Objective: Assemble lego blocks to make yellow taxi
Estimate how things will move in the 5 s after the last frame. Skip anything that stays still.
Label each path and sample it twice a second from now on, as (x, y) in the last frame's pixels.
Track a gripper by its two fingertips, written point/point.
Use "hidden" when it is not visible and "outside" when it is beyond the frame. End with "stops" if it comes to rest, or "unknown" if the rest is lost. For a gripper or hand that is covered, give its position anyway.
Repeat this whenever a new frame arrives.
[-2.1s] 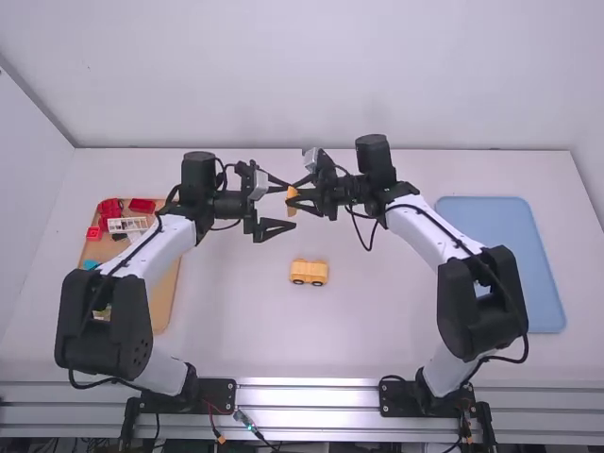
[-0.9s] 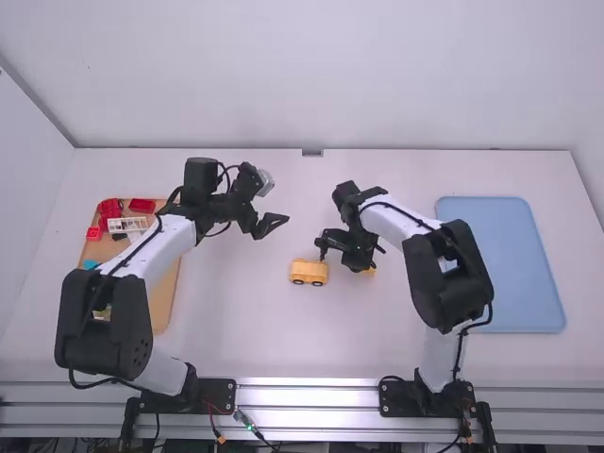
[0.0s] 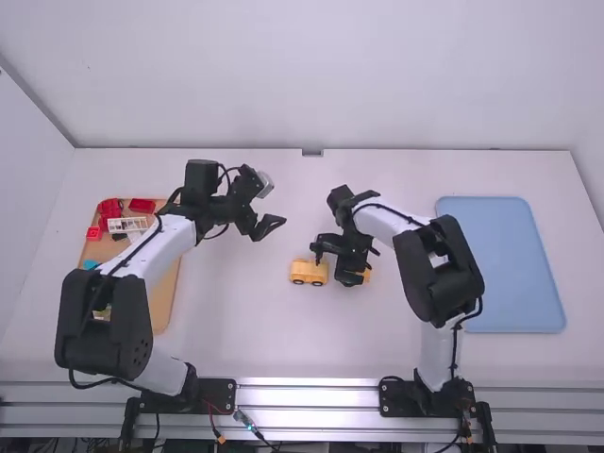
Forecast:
yellow curved roof brick: (359, 273) (359, 273) (359, 273) (359, 273) (358, 272) (357, 271) (356, 273) (355, 268) (344, 262) (329, 258) (321, 263)
robot's left gripper: (265, 192)/(284, 220) (278, 210)/(287, 245) (288, 225)/(291, 264) (296, 231)/(297, 270) (298, 233)/(299, 272) (297, 234)/(298, 273) (308, 248)/(307, 285) (310, 250)/(310, 284) (316, 260)/(315, 284) stops
robot's right gripper: (348, 284)/(353, 253) (351, 269)/(359, 237) (353, 284)/(360, 251) (356, 284)/(363, 252) (356, 281)/(361, 258) (357, 276)/(360, 265) (356, 280)/(358, 270) (356, 274)/(356, 264) (346, 265)/(346, 254) (331, 265)/(330, 254) (317, 271)/(316, 260)

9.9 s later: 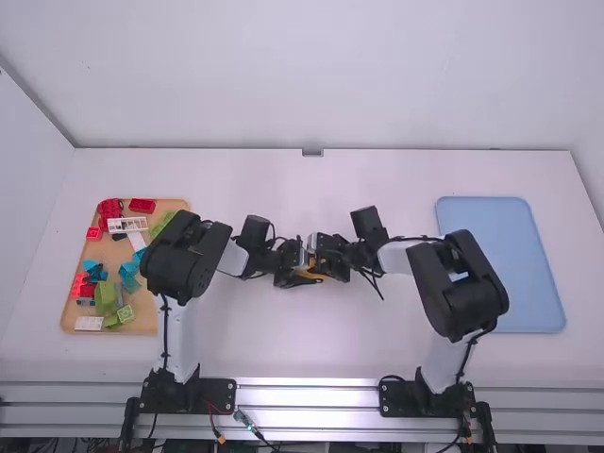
yellow curved roof brick: (313, 262) (313, 263) (312, 263) (313, 263) (312, 263) (307, 263) (318, 250) (363, 220) (459, 229) hidden hidden
yellow wheeled car base: (310, 270) (310, 270) (310, 270) (310, 270) (309, 269) (304, 269) (317, 256) (363, 226) (459, 234) hidden hidden
robot's left gripper: (316, 260)/(316, 281) (317, 260)/(316, 281) (317, 260)/(316, 281) (317, 254)/(316, 288) (308, 245)/(310, 280) (260, 219)/(270, 255) (257, 218)/(268, 254) (258, 214)/(269, 251) (257, 207)/(271, 243) (256, 204)/(272, 239) (243, 187)/(271, 215)
robot's right gripper: (308, 269)/(309, 259) (309, 272)/(311, 259) (308, 271)/(309, 258) (316, 271)/(318, 244) (317, 277)/(319, 241) (294, 282)/(295, 250) (289, 275)/(291, 256) (353, 233)/(362, 215) (464, 231)/(484, 226) (454, 247)/(487, 244) (442, 212)/(482, 205)

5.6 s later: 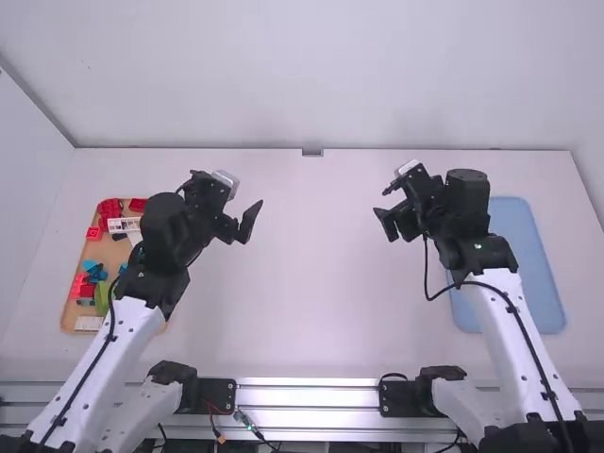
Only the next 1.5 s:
robot's left gripper: (222, 179)/(261, 202) (188, 196)/(225, 205) (182, 238)/(204, 239) (196, 265)/(203, 265)
robot's right gripper: (375, 209)/(411, 183) (402, 198)/(439, 183) (431, 211)/(456, 210) (432, 247)/(440, 248)

